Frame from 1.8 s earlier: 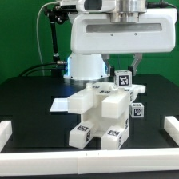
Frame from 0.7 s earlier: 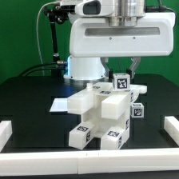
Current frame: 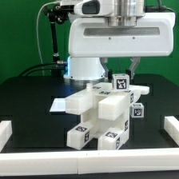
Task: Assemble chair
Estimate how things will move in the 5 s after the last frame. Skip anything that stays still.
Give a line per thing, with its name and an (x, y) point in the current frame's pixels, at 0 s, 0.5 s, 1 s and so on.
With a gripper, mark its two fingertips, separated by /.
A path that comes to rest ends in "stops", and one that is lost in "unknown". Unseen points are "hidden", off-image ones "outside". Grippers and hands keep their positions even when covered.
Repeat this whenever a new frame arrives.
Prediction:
white cube nut with tags: (121, 82) (120, 83) (119, 83) (119, 84) (119, 84) (119, 84) (119, 84) (120, 84) (121, 84) (120, 85) (119, 85)
gripper: (112, 78)/(126, 78) (112, 79)/(126, 78) (115, 78)/(128, 79) (115, 78)/(131, 80) (106, 76)/(137, 77) (102, 75)/(134, 73) (109, 82)/(136, 79) (111, 83)/(129, 80) (114, 82)/(127, 81) (112, 83)/(127, 83) (113, 83)/(126, 83)

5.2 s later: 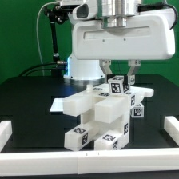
white cube nut with tags: (119, 85) (119, 86) (119, 86) (119, 86) (119, 86) (123, 85) (126, 84) (122, 85) (117, 86) (112, 87) (104, 87)
white chair assembly: (106, 114) (107, 114) (107, 114) (107, 114) (107, 114) (107, 114) (107, 114) (105, 115) (103, 115) (100, 115) (96, 116)
gripper: (114, 83)/(126, 84) (108, 83)/(133, 84) (107, 82)/(140, 81) (106, 82)/(138, 80) (105, 83)/(129, 80) (114, 87)/(135, 84) (118, 86)/(130, 85) (117, 86)/(126, 85) (107, 89)/(120, 89) (105, 89)/(119, 89) (101, 90)/(114, 91)

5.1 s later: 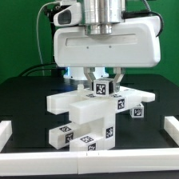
white cube nut with tags: (103, 88) (103, 88) (103, 88) (103, 88) (103, 88) (103, 88) (101, 89) (94, 91) stops
white chair assembly: (95, 116) (95, 116) (95, 116) (95, 116) (95, 116) (94, 116) (93, 117) (91, 117) stops
gripper: (99, 91)/(111, 91) (97, 91)/(111, 91) (89, 90)/(123, 89) (89, 90)/(121, 87) (85, 92)/(110, 88) (92, 90)/(104, 89) (92, 91)/(107, 90) (89, 92)/(103, 92) (91, 92)/(103, 93) (91, 92)/(105, 93) (82, 91)/(114, 92)

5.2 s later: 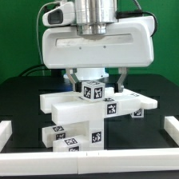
white cube nut with tags: (93, 91) (93, 91) (93, 91) (93, 92) (89, 92) (88, 92) (88, 93) (90, 94) stops
gripper: (81, 92)/(115, 92) (78, 92)/(113, 90) (77, 92)/(107, 89) (85, 91)/(100, 90) (83, 92)/(98, 92) (86, 92)/(98, 93) (86, 92)/(97, 92) (80, 93)/(113, 92) (72, 94)/(108, 93) (77, 93)/(101, 93) (82, 93)/(98, 93)

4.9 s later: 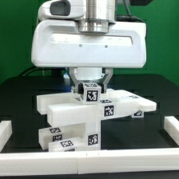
white cube nut with tags: (91, 94) (89, 95) (87, 95) (88, 95) (89, 95) (90, 96) (91, 96) (92, 95) (91, 95) (89, 96) (89, 96)
gripper: (82, 93)/(97, 93) (79, 94)/(95, 95) (83, 94)/(95, 95) (87, 94)/(94, 95) (79, 93)/(108, 94) (76, 94)/(113, 93) (76, 97)/(111, 97) (87, 97)/(102, 98) (85, 98)/(98, 99) (87, 98)/(95, 99) (88, 98)/(94, 99)

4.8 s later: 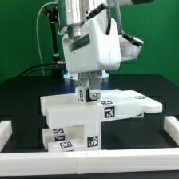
white cube nut with tags: (88, 95) (89, 97) (89, 97) (90, 97) (90, 96) (90, 96) (87, 97) (87, 97) (84, 98) stops
gripper: (88, 98)/(93, 98) (83, 98)/(103, 99) (76, 99)/(109, 99) (77, 97)/(114, 97) (87, 98)/(103, 98) (82, 98)/(97, 99) (82, 99)/(91, 100) (84, 98)/(89, 99) (82, 98)/(87, 99) (76, 98)/(107, 100) (70, 99)/(107, 99)

